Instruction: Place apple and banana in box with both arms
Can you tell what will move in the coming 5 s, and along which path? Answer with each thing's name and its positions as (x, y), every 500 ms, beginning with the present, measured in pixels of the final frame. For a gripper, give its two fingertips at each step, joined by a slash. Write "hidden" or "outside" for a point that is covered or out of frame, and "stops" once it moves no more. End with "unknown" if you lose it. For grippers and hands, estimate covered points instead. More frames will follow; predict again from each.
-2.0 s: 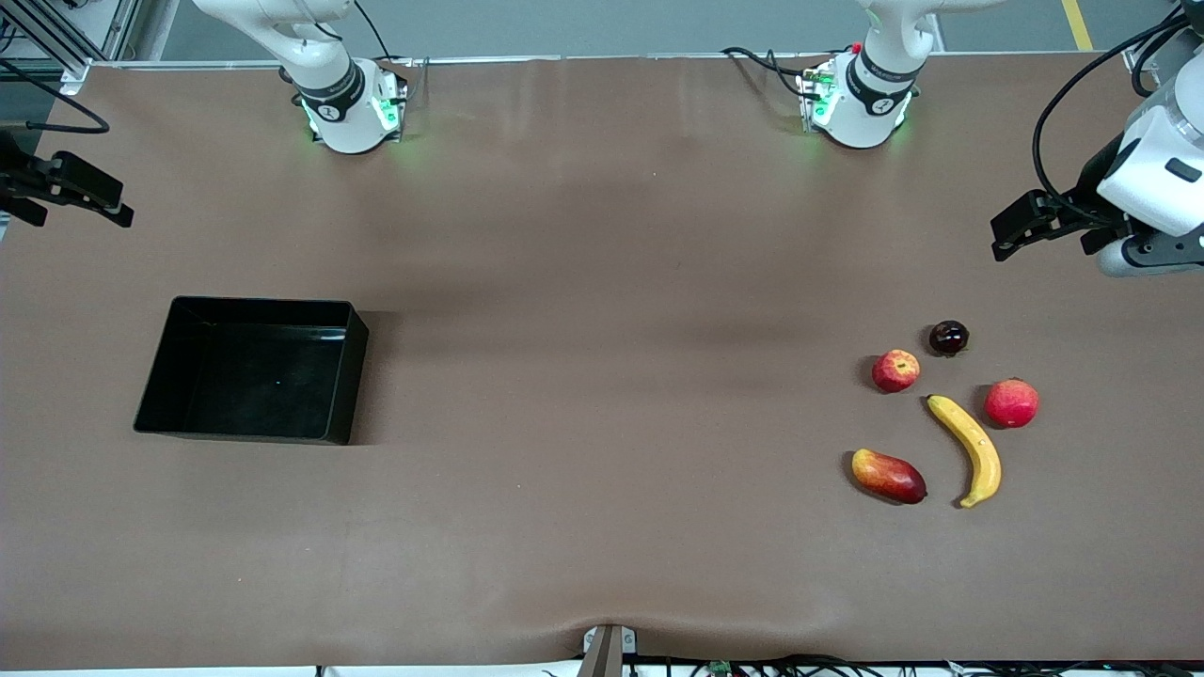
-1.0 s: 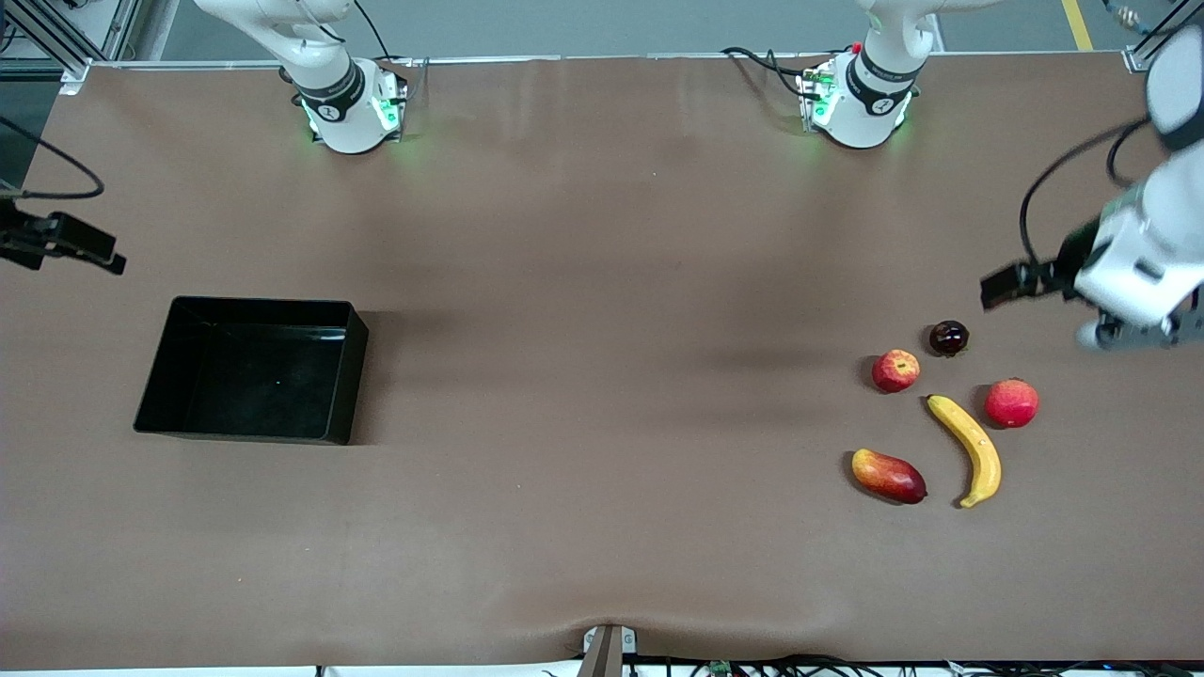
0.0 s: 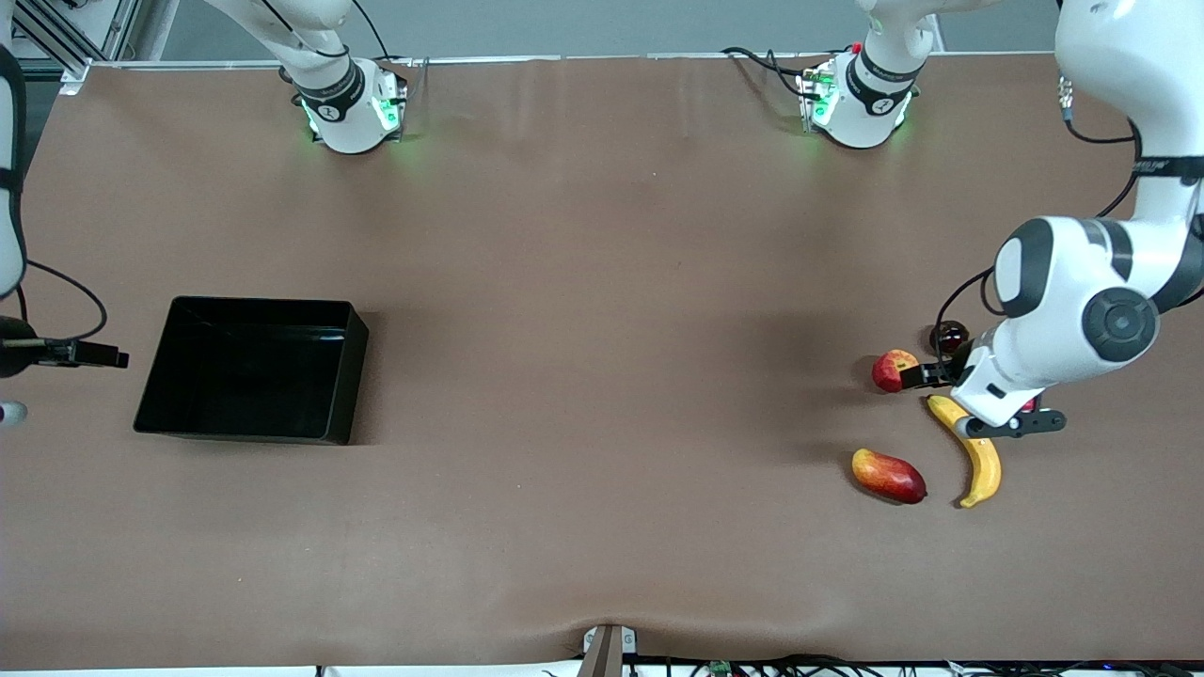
black box: (252, 370) (252, 370) (252, 370) (246, 369) (239, 367) (304, 368) (446, 363) (567, 355) (631, 357) (648, 360) (647, 361)
red-yellow apple: (896, 370) (896, 370) (896, 370) (905, 371) (914, 372) (948, 364) (948, 356) (911, 340) (864, 340) (800, 348) (743, 359)
robot's left gripper: (908, 384)/(963, 378) (885, 384)/(937, 379) (875, 377)/(924, 372) (872, 374)/(916, 370) (889, 377)/(927, 373) (927, 368)/(971, 363) (926, 364)/(972, 359) (888, 344)/(934, 337) (851, 347)/(896, 339) (777, 351)/(819, 343) (704, 362)/(743, 353)
robot's right gripper: (64, 361)/(123, 363) (104, 383)/(157, 384) (143, 378)/(174, 379) (160, 380)/(163, 380) (141, 378)/(144, 378) (208, 386)/(210, 386) (339, 377)/(342, 377) (465, 366)/(468, 366) (541, 364)/(544, 364) (548, 369)/(562, 370) (502, 387)/(551, 391)

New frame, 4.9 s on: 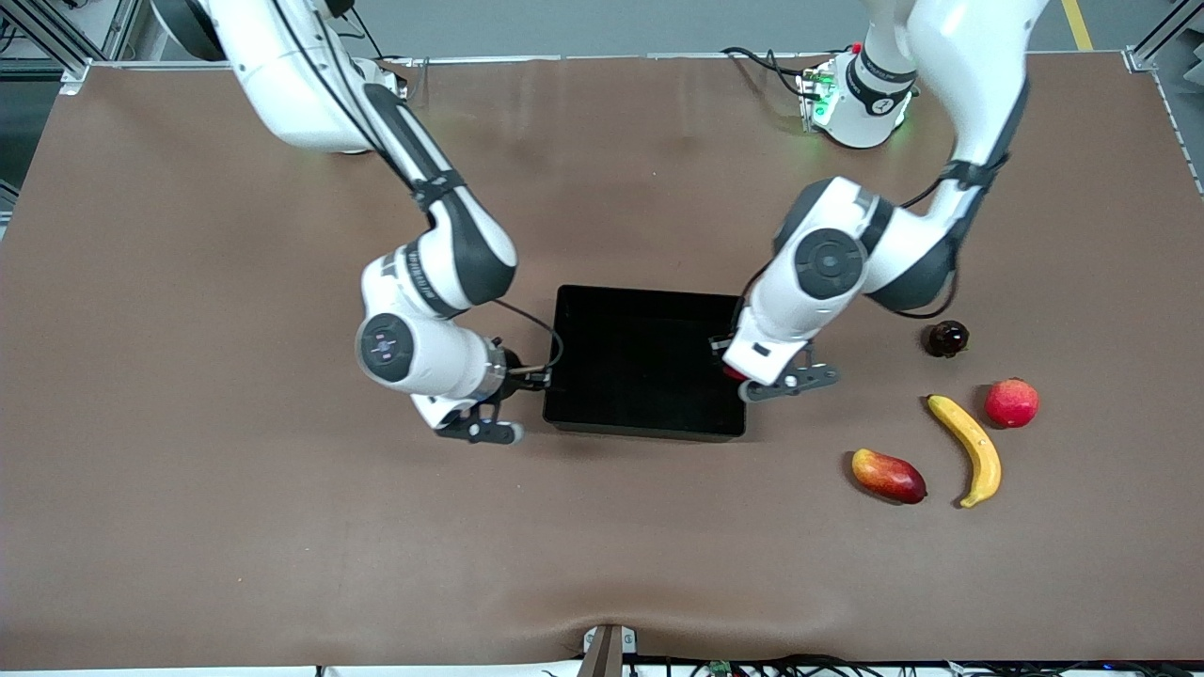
red-yellow apple: (743, 359) hidden hidden (687, 348) stops
robot's left gripper: (718, 360)/(758, 352) (668, 354)/(704, 345) (667, 356)/(711, 346) (721, 384)/(775, 367) (863, 417)/(920, 400) (927, 430)/(977, 408) (926, 427)/(960, 408) (939, 422)/(970, 406) (943, 417)/(960, 408) stops
robot's right gripper: (515, 383)/(559, 386) (399, 411)/(452, 418) (213, 385)/(267, 397) (53, 318)/(119, 330) outside/(67, 219) (24, 219)/(101, 226) (28, 241)/(114, 244) (31, 244)/(117, 246) stops

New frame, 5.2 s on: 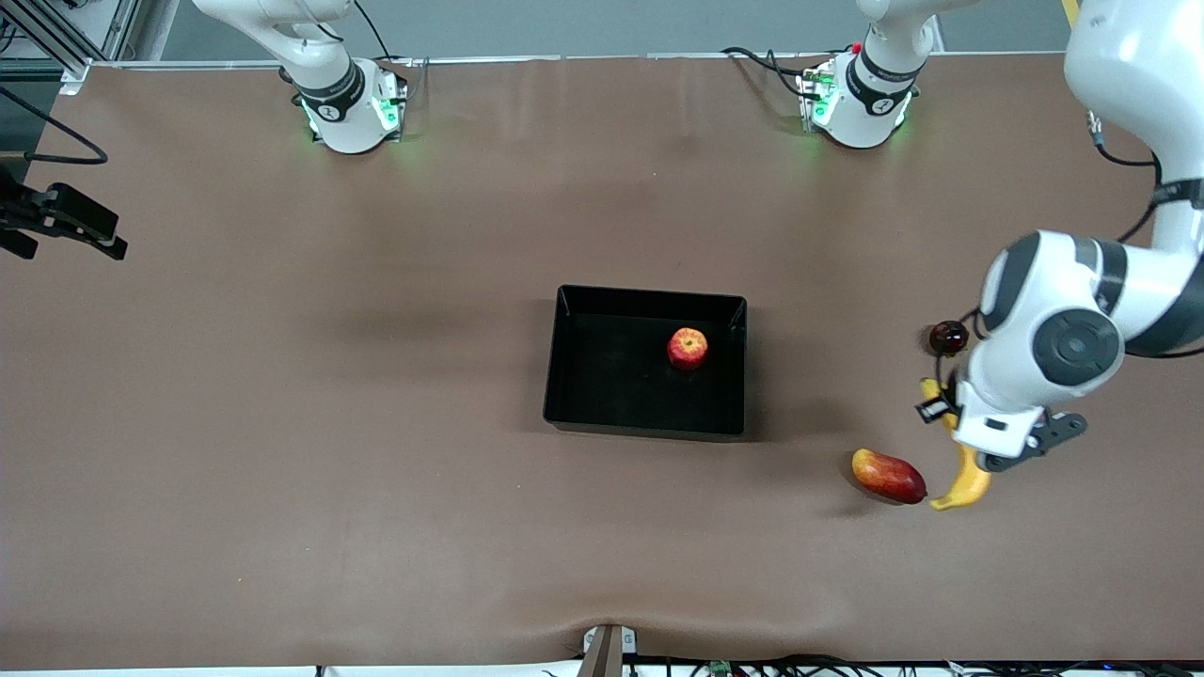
yellow banana: (961, 444) (781, 399) (660, 375) (615, 376) stops
robot's left gripper: (931, 407)/(952, 397) (775, 363)/(797, 356) (645, 335)/(666, 331) (615, 342)/(634, 339) (611, 342)/(630, 339) (624, 374)/(674, 362) (802, 397)/(862, 368) (931, 361)/(1002, 335) (971, 311)/(1049, 293) (989, 251)/(1070, 242) (971, 230)/(1049, 225)

